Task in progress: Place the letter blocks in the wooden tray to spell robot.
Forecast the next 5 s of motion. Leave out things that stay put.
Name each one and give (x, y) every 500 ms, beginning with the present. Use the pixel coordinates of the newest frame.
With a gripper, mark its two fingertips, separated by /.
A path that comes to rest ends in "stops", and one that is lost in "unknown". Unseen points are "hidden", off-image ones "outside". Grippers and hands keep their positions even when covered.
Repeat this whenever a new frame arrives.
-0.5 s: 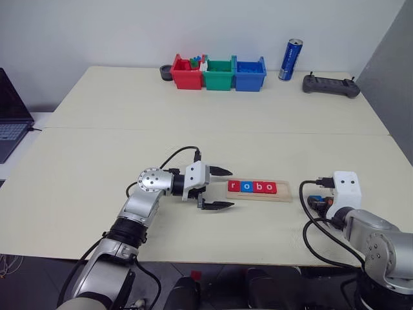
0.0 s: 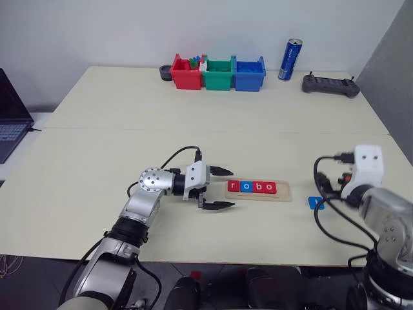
blue letter t block: (316, 203) (317, 203) (318, 203) (316, 203) (305, 195) (295, 188) (289, 185) (288, 186) stops
right gripper: (319, 173)/(318, 180) (317, 181)/(317, 196) (315, 189)/(316, 213) (311, 192)/(312, 219) (301, 186)/(302, 208) (290, 181)/(292, 196) (286, 174)/(288, 190) (291, 166)/(291, 187) (297, 159)/(294, 182) (295, 166)/(293, 182) (292, 174)/(292, 182)

